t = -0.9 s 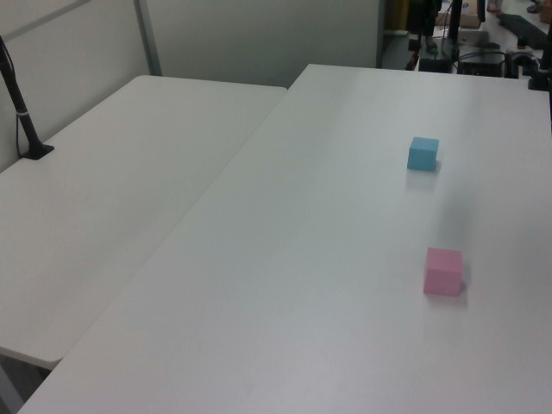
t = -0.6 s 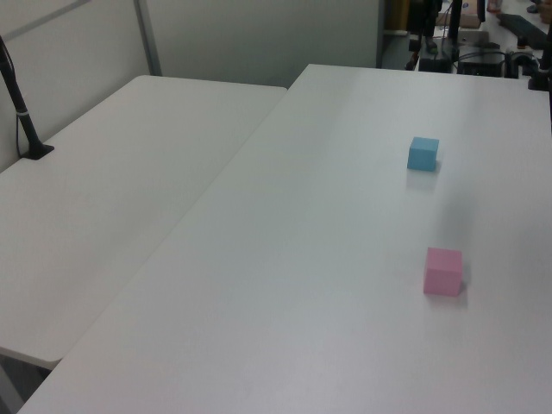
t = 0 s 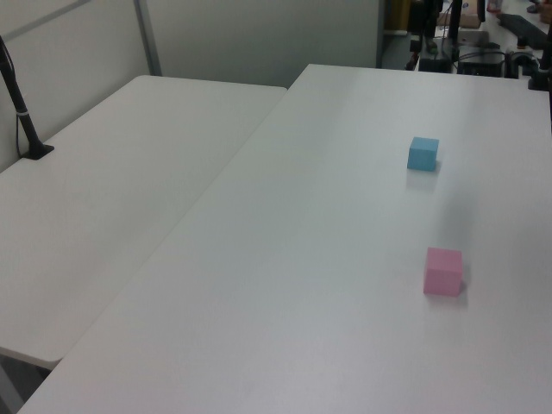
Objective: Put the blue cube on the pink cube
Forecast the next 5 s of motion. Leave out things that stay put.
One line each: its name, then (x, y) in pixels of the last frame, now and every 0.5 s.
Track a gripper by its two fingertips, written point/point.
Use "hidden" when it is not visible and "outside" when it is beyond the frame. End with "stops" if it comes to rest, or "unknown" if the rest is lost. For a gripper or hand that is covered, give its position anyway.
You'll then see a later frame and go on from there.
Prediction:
gripper: (429, 38)/(416, 52) (444, 35)/(437, 49) (443, 81)/(438, 97) (435, 118)/(429, 135) (432, 132)/(426, 149) (430, 139)/(425, 155) (430, 137)/(425, 155) (430, 135)/(424, 153) (426, 132)/(419, 149) (428, 139)/(422, 156) (426, 145)/(423, 156)

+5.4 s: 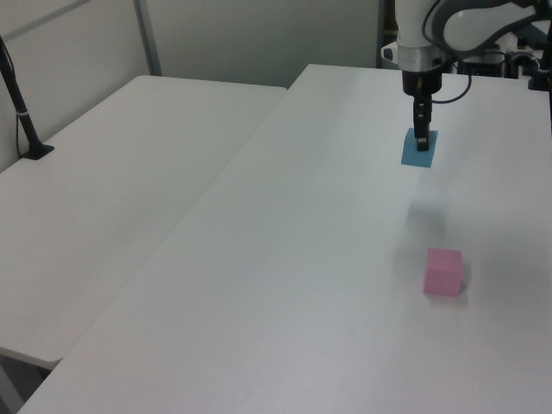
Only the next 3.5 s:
blue cube: (419, 148) (429, 202) (442, 238) (450, 246) stops
gripper: (425, 139)/(424, 151) (437, 192)/(435, 209) (450, 226)/(446, 244) (457, 233)/(454, 253) (453, 210)/(445, 242) (426, 108)/(408, 129) (428, 39)/(412, 54) (431, 35)/(418, 50)

